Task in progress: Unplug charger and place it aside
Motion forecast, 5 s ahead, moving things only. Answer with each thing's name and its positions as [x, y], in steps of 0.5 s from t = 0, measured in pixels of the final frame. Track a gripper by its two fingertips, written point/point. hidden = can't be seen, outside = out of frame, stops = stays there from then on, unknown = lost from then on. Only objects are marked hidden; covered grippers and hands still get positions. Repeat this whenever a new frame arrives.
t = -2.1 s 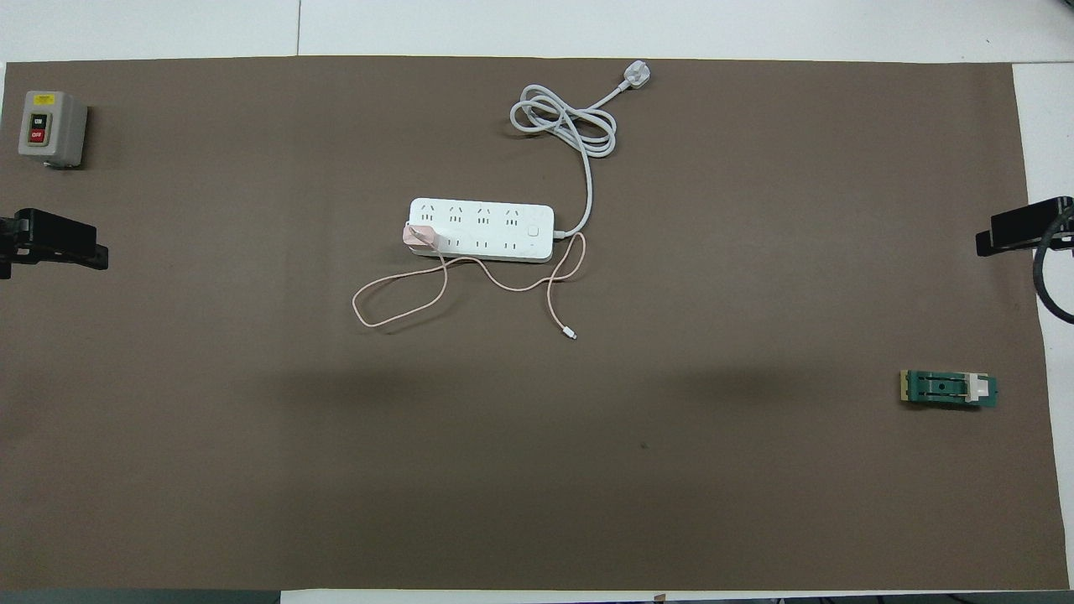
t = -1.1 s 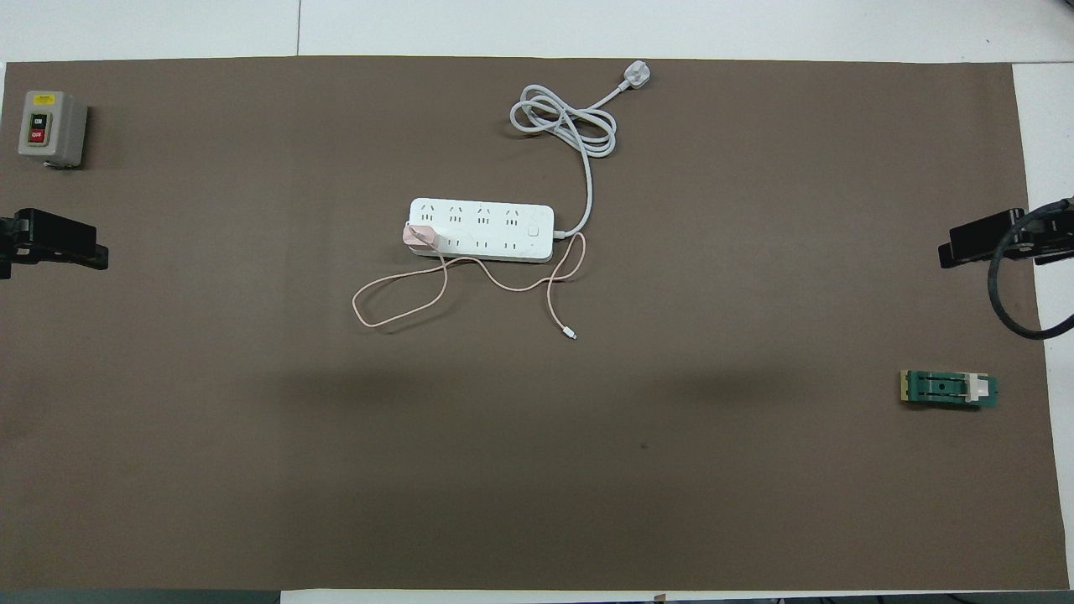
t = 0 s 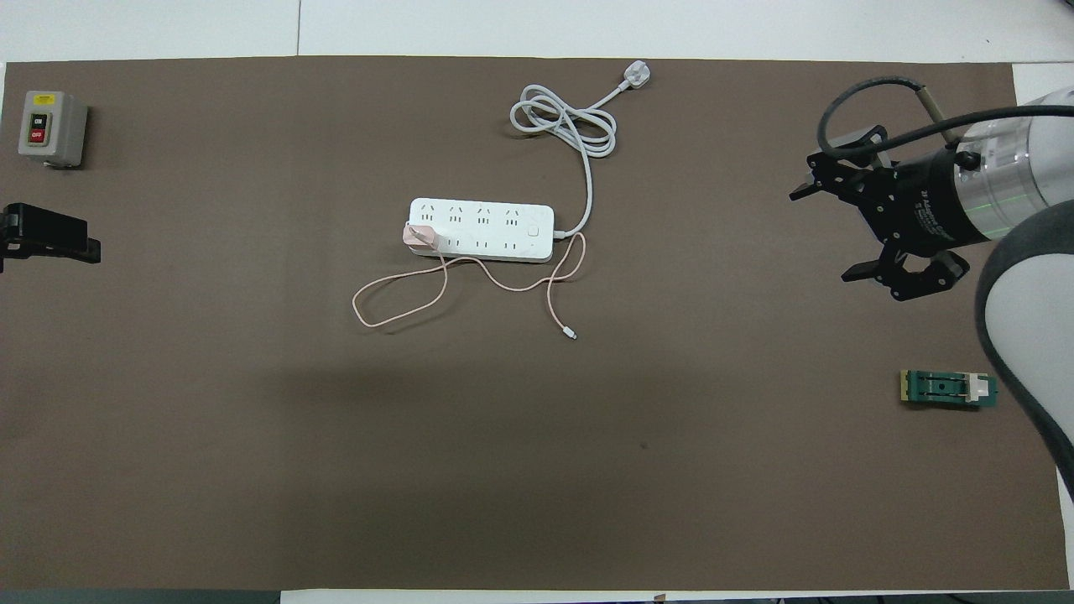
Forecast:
robot's left gripper: [88, 252]/outside [178, 232]/[114, 243] [293, 245]/[266, 277] [289, 218]/[268, 256] [244, 238]/[186, 259] [232, 231]/[178, 278] [253, 221]/[225, 292] [354, 193]/[352, 262] [391, 207]/[392, 271] [406, 201]/[407, 261] [421, 202]/[421, 262]
robot's right gripper: [847, 270]/[799, 196] [708, 265]/[681, 191] [633, 266]/[614, 195] [570, 262]/[565, 198] [551, 250]/[555, 191] [539, 246]/[544, 189] [515, 258]/[517, 200] [519, 263]/[519, 206] [524, 260]/[523, 203] stops

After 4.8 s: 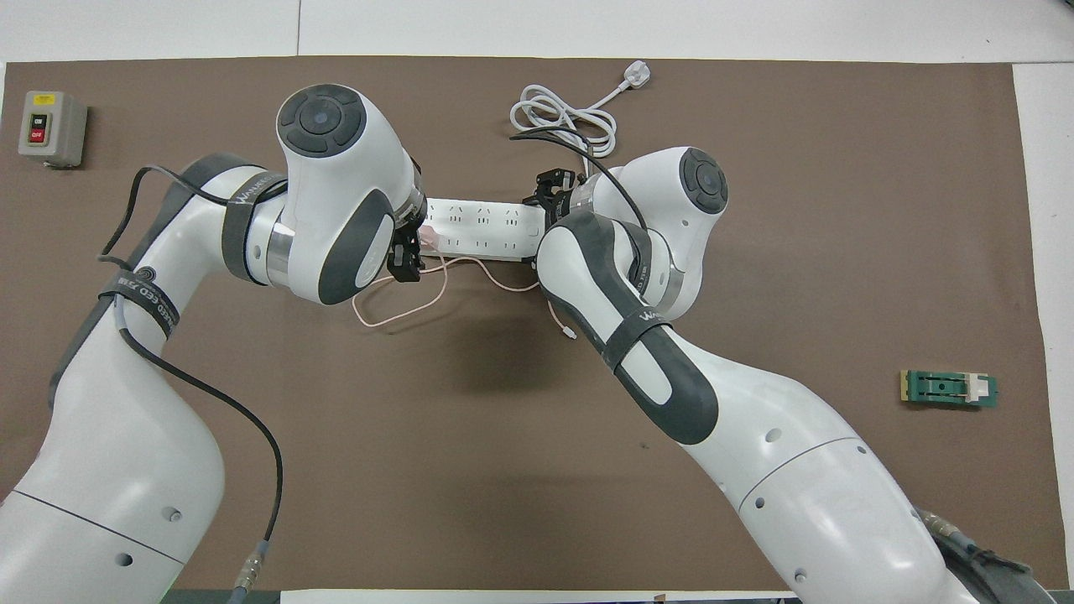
pink charger with cable: [420, 237] [420, 237] hidden hidden hidden hidden [388, 230] [356, 211] [260, 188] [186, 215] [156, 311]
robot's left gripper: [416, 202]/[416, 262] [419, 207]/[417, 265] [419, 219]/[417, 268] [419, 226]/[418, 246] [419, 226]/[418, 246] [419, 226]/[417, 246] [389, 222]/[383, 244] [368, 198]/[355, 219] [286, 176]/[265, 191] [208, 221]/[183, 227] [158, 305]/[136, 307]
robot's right gripper: [527, 257]/[528, 205] [527, 257]/[528, 205] [527, 257]/[528, 205] [527, 257]/[527, 205] [527, 257]/[528, 205] [527, 257]/[527, 205] [527, 257]/[528, 205] [528, 257]/[529, 200] [527, 242]/[529, 182] [571, 245]/[572, 178] [639, 244]/[635, 169]

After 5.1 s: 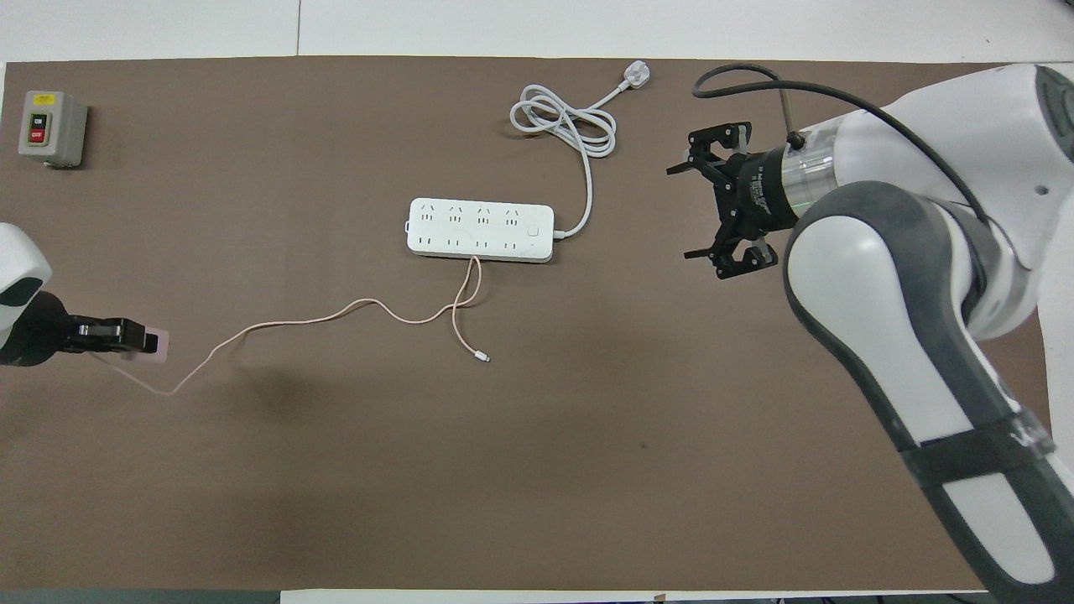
pink charger with cable: [149, 344] [202, 412] [226, 416] [233, 412] [227, 410] [216, 411] [205, 411] stops
robot's left gripper: [149, 341]/[127, 342] [204, 412]/[185, 411] [234, 412]/[214, 410] [240, 410]/[221, 408] [236, 412]/[193, 408] [208, 398]/[151, 397] [104, 369]/[34, 371] [32, 347]/outside [12, 314]/outside [31, 278]/outside [56, 252]/outside
robot's right gripper: [689, 250]/[674, 175] [876, 277]/[821, 218] [949, 260]/[868, 242] [954, 266]/[873, 260] [974, 256]/[889, 258] [1018, 253]/[931, 258] [1063, 256]/[973, 257] stops

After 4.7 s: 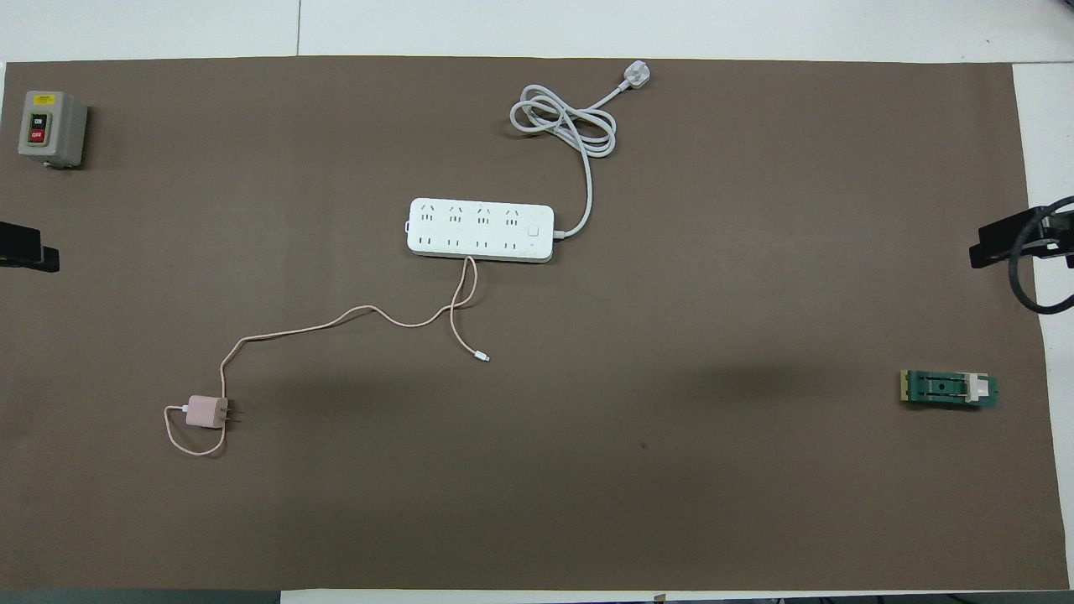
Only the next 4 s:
robot's left gripper: [46, 259]/outside [69, 245]/outside [87, 247]/outside [92, 256]/[2, 272] [109, 279]/[19, 288] [125, 288]/[37, 288] stops

